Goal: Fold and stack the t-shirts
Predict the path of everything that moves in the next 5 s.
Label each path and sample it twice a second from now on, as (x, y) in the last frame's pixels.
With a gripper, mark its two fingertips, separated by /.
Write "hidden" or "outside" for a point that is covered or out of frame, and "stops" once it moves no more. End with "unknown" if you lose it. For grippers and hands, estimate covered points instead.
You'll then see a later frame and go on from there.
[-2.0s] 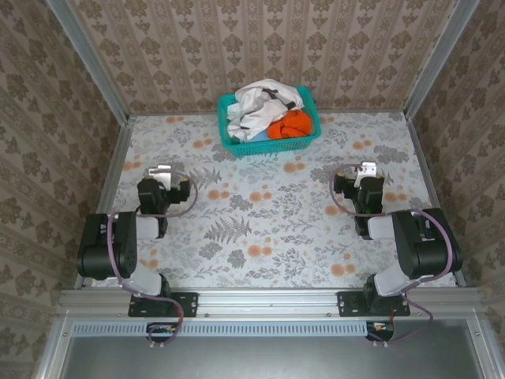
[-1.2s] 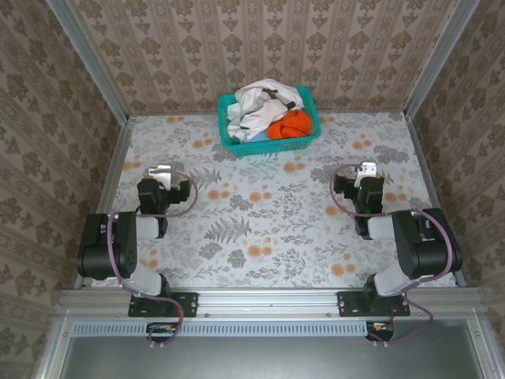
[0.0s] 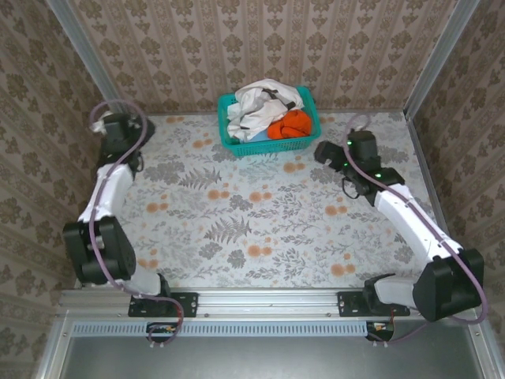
white t-shirt with black print: (261, 107) (261, 107) (262, 107) (255, 95) (189, 137) (149, 173) (168, 177) (188, 182) (203, 182) (218, 181) (226, 180)
teal plastic basket: (269, 122) (269, 122) (269, 122) (269, 122) (269, 122) (284, 123) (321, 126) (359, 130) (370, 127) (376, 122) (380, 119)
orange t-shirt: (274, 122) (274, 122) (274, 122) (274, 122) (274, 122) (288, 123) (325, 127) (361, 130) (372, 127) (376, 123) (380, 121)
light blue garment: (256, 135) (256, 135) (256, 135) (256, 135) (256, 135) (270, 136) (305, 138) (341, 141) (353, 138) (359, 134) (363, 131)
robot's left gripper: (123, 144)/(143, 124) (238, 119)/(260, 112) (251, 120)/(251, 120) (252, 75)/(252, 75) (134, 65)/(134, 65) (148, 142)/(148, 142) (157, 144)/(157, 144) (181, 146)/(181, 146) (214, 141)/(214, 141) (236, 140)/(236, 140) (234, 142)/(234, 142)
robot's right gripper: (324, 149)/(349, 161) (304, 189)/(330, 196) (306, 196)/(333, 202) (311, 166)/(336, 177) (319, 134)/(333, 147) (307, 136)/(312, 141) (335, 143)/(337, 147) (407, 158)/(407, 162) (417, 139)/(417, 143) (428, 128)/(430, 144) (387, 100)/(399, 119)

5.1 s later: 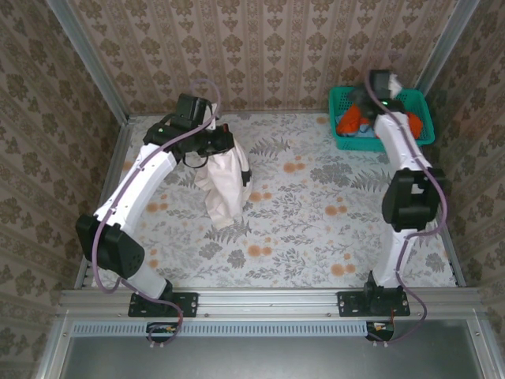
white t-shirt with black print: (226, 180) (224, 182) (223, 182) (224, 183) (226, 185) (227, 184) (227, 183) (227, 183) (225, 177) (223, 156) (221, 135)
robot's left gripper: (233, 143)/(233, 143) (221, 146)/(221, 146) (224, 147)/(224, 147) (228, 148)/(228, 148) (227, 147)/(238, 144) (177, 183)/(189, 172) (199, 191)/(207, 181) (205, 178)/(205, 178) (197, 148)/(197, 148) (170, 93)/(170, 93) (148, 75)/(148, 75)
robot's right gripper: (360, 96)/(377, 112) (328, 127)/(347, 131) (333, 130)/(343, 131) (336, 129)/(347, 129) (330, 117)/(353, 118) (256, 159)/(277, 157) (233, 206)/(252, 203) (239, 212)/(243, 212) (262, 188)/(262, 188) (306, 146)/(307, 147) (319, 114)/(319, 114)

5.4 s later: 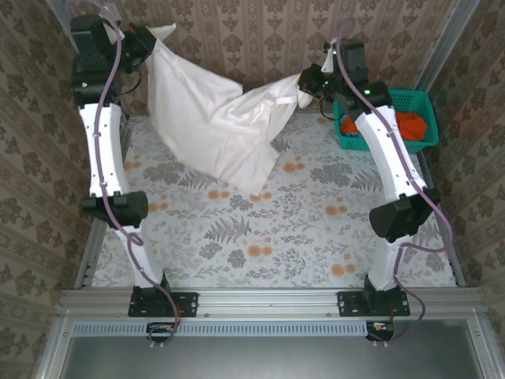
white t-shirt with black print: (219, 118) (229, 141) (239, 164) (249, 188) (249, 187) (249, 187) (249, 186) (249, 186) (246, 185) (240, 185) (239, 185)
robot's left gripper: (152, 35)/(152, 35) (133, 151)/(149, 139) (177, 153)/(196, 144) (230, 158)/(247, 158) (222, 159)/(231, 160) (221, 163)/(232, 164) (227, 166)/(240, 167) (225, 167)/(227, 168) (206, 160)/(206, 160) (162, 165)/(172, 159) (182, 156)/(193, 152)
robot's right gripper: (301, 80)/(301, 80) (311, 162)/(323, 166) (304, 169)/(318, 174) (294, 201)/(304, 203) (295, 199)/(303, 201) (297, 194)/(304, 196) (298, 193)/(305, 195) (299, 192)/(306, 194) (303, 187)/(305, 188) (301, 180)/(304, 181) (300, 175)/(308, 177)

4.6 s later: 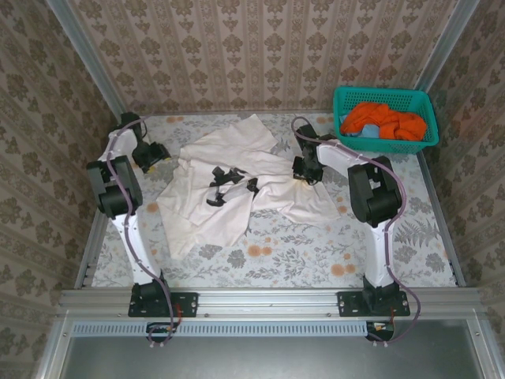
white t-shirt with black print: (239, 185) (239, 184) (238, 183) (225, 172) (220, 171) (220, 171) (220, 171) (219, 169) stops
robot's left gripper: (156, 168)/(168, 160) (196, 153)/(206, 150) (210, 156)/(219, 155) (177, 152)/(189, 147) (154, 152)/(174, 143) (156, 220)/(169, 205) (166, 221)/(169, 216) (160, 209)/(160, 209) (157, 212)/(157, 212) stops
robot's right gripper: (300, 178)/(304, 180) (302, 178)/(311, 180) (303, 181)/(312, 183) (281, 138)/(294, 142) (289, 126)/(310, 130) (315, 159)/(339, 162) (256, 204)/(272, 209) (239, 205)/(240, 205) (203, 179)/(210, 178) (220, 176)/(235, 174) (232, 190)/(244, 188)

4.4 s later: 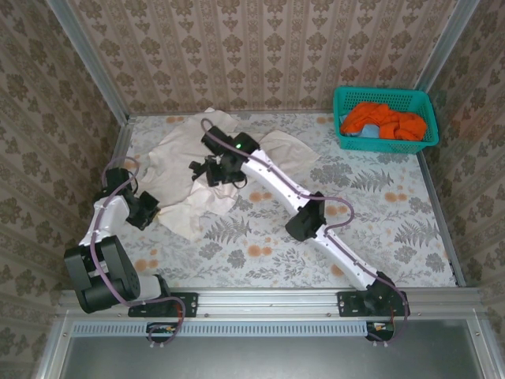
white t-shirt with black print: (217, 167) (218, 167) (219, 167) (219, 167) (219, 167) (219, 167) (220, 170) (222, 174) stops
robot's left gripper: (156, 214)/(156, 214) (156, 214)/(156, 214) (160, 209)/(160, 209) (169, 203)/(169, 203) (171, 204)/(171, 204) (170, 207)/(170, 207) (169, 207)/(169, 207) (168, 209)/(168, 209) (167, 211)/(168, 211) (167, 211)/(168, 210) (172, 210)/(173, 209)
robot's right gripper: (215, 182)/(230, 180) (232, 187)/(244, 186) (240, 174)/(257, 173) (278, 170)/(302, 170) (242, 204)/(256, 209) (233, 195)/(241, 198) (238, 194)/(238, 194) (214, 184)/(215, 183) (228, 188)/(243, 184) (258, 159)/(277, 156) (302, 183)/(322, 185)

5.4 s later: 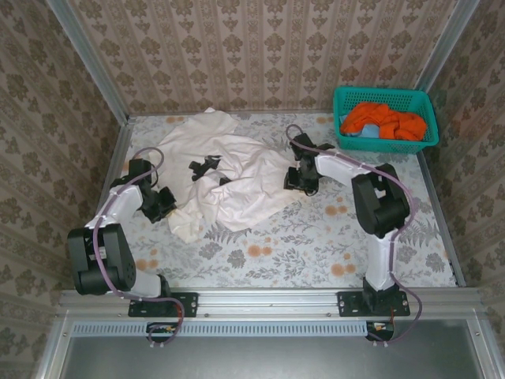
white t-shirt with black print: (223, 176) (219, 173) (213, 179) stops
robot's left gripper: (172, 211)/(172, 211) (154, 218)/(154, 218) (133, 216)/(134, 215) (146, 182)/(165, 173) (220, 228)/(237, 232) (226, 237)/(235, 240) (227, 232)/(227, 232) (219, 220)/(219, 220) (222, 215)/(223, 215) stops
robot's right gripper: (290, 188)/(301, 190) (297, 166)/(305, 167) (302, 131)/(317, 134) (307, 148)/(325, 151) (265, 214)/(277, 216) (259, 210)/(268, 213) (264, 211)/(264, 211) (271, 204)/(271, 204) (290, 193)/(291, 193) (282, 182)/(282, 183) (287, 176)/(290, 180)

